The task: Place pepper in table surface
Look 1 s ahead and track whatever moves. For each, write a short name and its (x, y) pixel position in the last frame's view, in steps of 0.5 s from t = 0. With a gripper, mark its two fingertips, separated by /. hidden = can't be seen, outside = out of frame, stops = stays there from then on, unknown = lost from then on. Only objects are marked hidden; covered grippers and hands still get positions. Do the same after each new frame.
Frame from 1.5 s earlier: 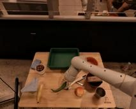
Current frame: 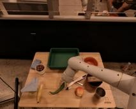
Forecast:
green chili pepper: (59, 90) (55, 90) (53, 91)
robot's right gripper: (62, 88)/(61, 87) (58, 89)/(57, 87) (60, 92)/(51, 86)

